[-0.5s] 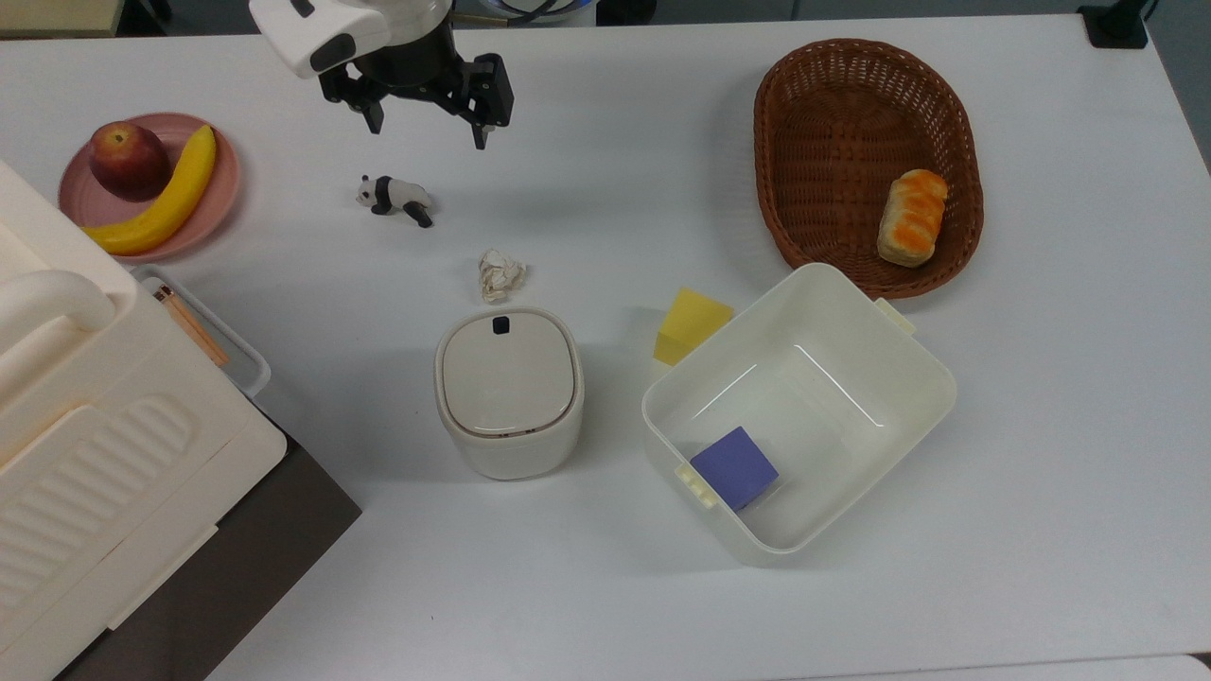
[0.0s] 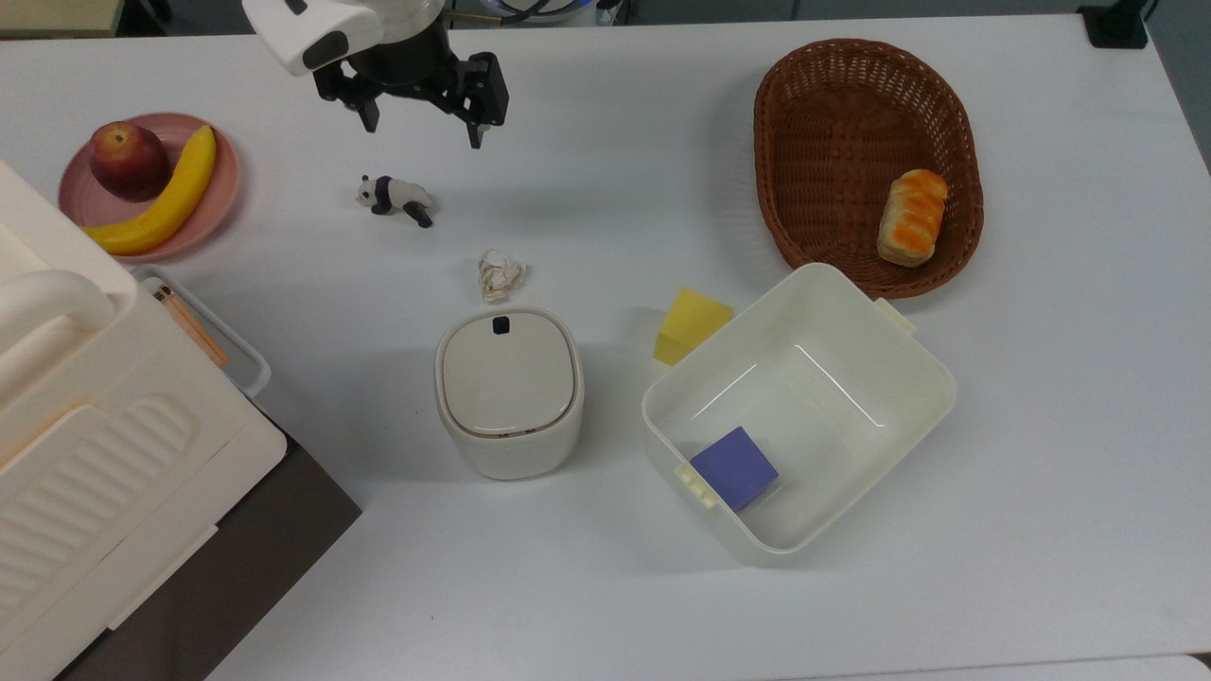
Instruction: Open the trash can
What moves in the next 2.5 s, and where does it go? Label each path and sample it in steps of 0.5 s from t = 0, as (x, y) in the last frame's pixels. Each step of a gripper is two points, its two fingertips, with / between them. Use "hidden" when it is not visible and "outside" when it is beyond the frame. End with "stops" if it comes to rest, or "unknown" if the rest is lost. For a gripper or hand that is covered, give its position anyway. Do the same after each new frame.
gripper: (381, 127)/(475, 141) (408, 162)/(458, 169) (456, 279)/(456, 279) (486, 322)/(487, 322) (504, 329)/(505, 329) (429, 218)/(457, 219)

